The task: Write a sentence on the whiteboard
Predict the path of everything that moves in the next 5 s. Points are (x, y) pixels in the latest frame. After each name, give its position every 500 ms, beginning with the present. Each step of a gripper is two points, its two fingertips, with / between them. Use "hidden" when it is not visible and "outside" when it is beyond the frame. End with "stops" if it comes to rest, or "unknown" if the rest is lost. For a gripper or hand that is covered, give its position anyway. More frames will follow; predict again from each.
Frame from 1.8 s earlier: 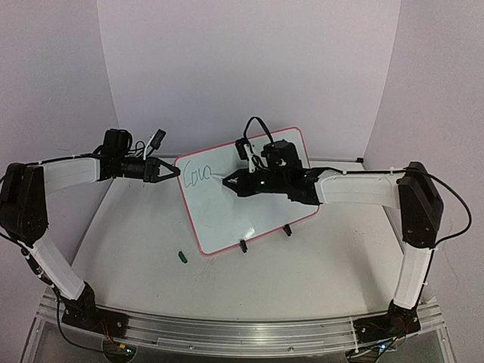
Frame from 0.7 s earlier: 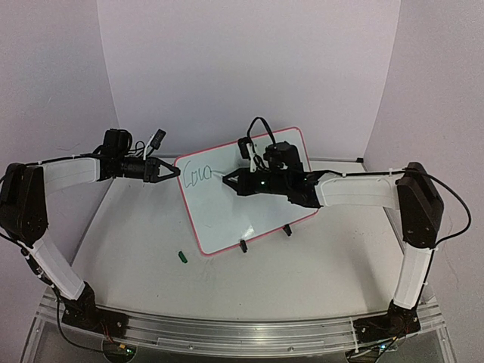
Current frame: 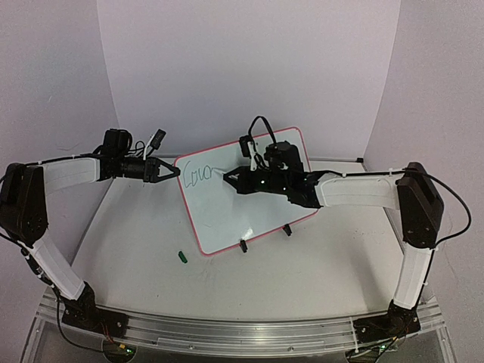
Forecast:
white marker pen: (226, 175) (234, 169) (240, 165) (238, 171) (234, 170) (232, 176) (234, 177) (235, 175) (235, 173) (240, 171) (242, 169)
right gripper: (224, 175)/(223, 178) (232, 168)/(231, 172) (238, 164)/(237, 168) (237, 170)/(236, 174) (231, 169)/(231, 173) (229, 175)/(229, 179) (232, 176)/(232, 180) (233, 174)/(232, 178) (233, 172)/(232, 176) (237, 171)/(237, 174) (239, 168)/(239, 172)

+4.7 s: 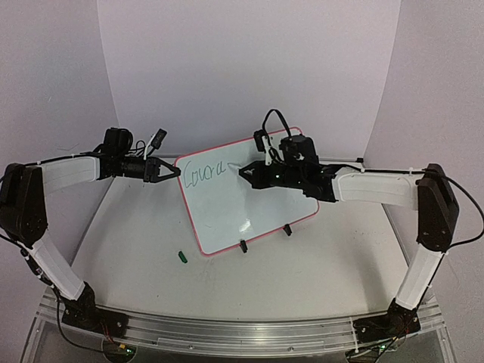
white marker pen: (242, 170) (241, 168) (241, 168) (240, 170) (241, 174) (243, 169) (243, 173) (242, 184) (242, 172) (245, 165) (247, 172)
right gripper: (239, 170)/(239, 174) (239, 168)/(239, 172) (238, 167)/(238, 171) (238, 169)/(238, 173) (239, 174)/(239, 178) (240, 169)/(240, 173) (240, 172)/(240, 176) (240, 183)/(240, 187) (239, 172)/(239, 176) (243, 165)/(242, 169) (245, 171)/(244, 175)

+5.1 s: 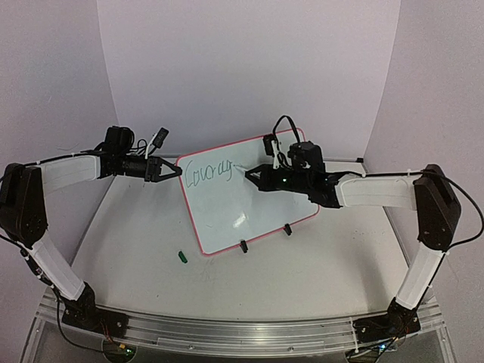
white marker pen: (248, 173) (249, 172) (247, 167) (246, 167) (247, 174) (251, 173) (260, 169) (271, 164) (278, 167) stops
right gripper: (246, 172)/(245, 176) (246, 171)/(246, 175) (245, 166)/(245, 170) (244, 166)/(243, 170) (245, 173)/(244, 177) (249, 173)/(249, 177) (258, 169)/(257, 172) (268, 164)/(268, 168) (276, 166)/(275, 170) stops

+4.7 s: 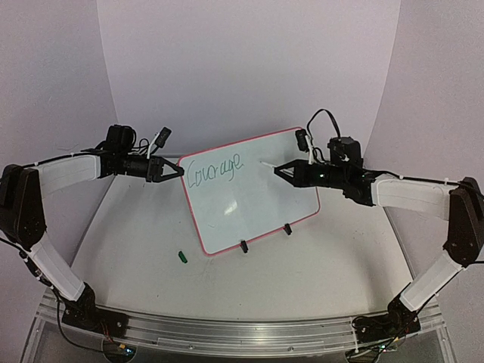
white marker pen: (277, 169) (274, 167) (272, 165) (273, 161) (274, 158) (271, 152) (271, 159) (273, 165) (276, 164) stops
right gripper: (275, 168)/(275, 172) (273, 166)/(272, 170) (269, 164)/(269, 168) (271, 161)/(270, 165) (272, 157)/(272, 161) (270, 151)/(269, 155) (269, 158)/(269, 162) (272, 165)/(271, 169) (275, 164)/(274, 168) (276, 160)/(275, 164) (274, 160)/(274, 164)

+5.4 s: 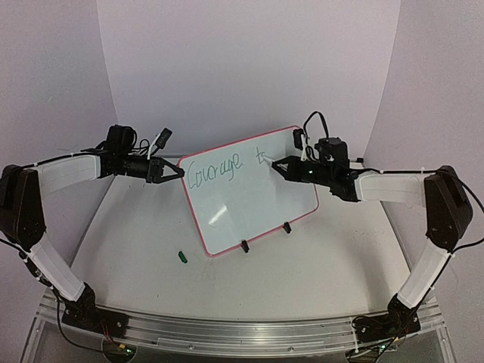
white marker pen: (275, 163) (275, 160) (278, 157) (287, 152) (296, 152) (299, 156) (293, 155) (291, 153) (290, 155) (292, 157) (291, 162)
right gripper: (272, 163)/(272, 166) (274, 160)/(273, 163) (276, 156)/(276, 160) (285, 151)/(285, 155) (293, 151)/(293, 156) (297, 156)/(296, 160) (291, 155)/(290, 158) (289, 153)/(288, 157) (288, 154)/(287, 158) (290, 156)/(289, 160) (289, 161)/(288, 165)

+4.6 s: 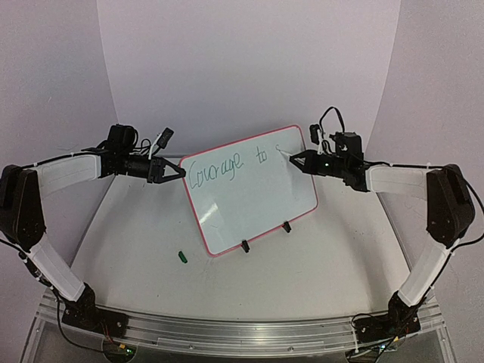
white marker pen: (292, 157) (291, 163) (295, 155) (297, 153) (295, 155) (293, 155) (296, 153) (293, 148) (293, 150) (294, 160) (303, 152)
right gripper: (290, 157)/(290, 160) (289, 162)/(288, 166) (293, 155)/(292, 159) (294, 152)/(294, 156) (292, 155)/(292, 159) (292, 155)/(291, 159) (294, 153)/(293, 157) (292, 147)/(291, 151) (291, 150)/(290, 153) (292, 159)/(291, 163) (301, 152)/(300, 156)

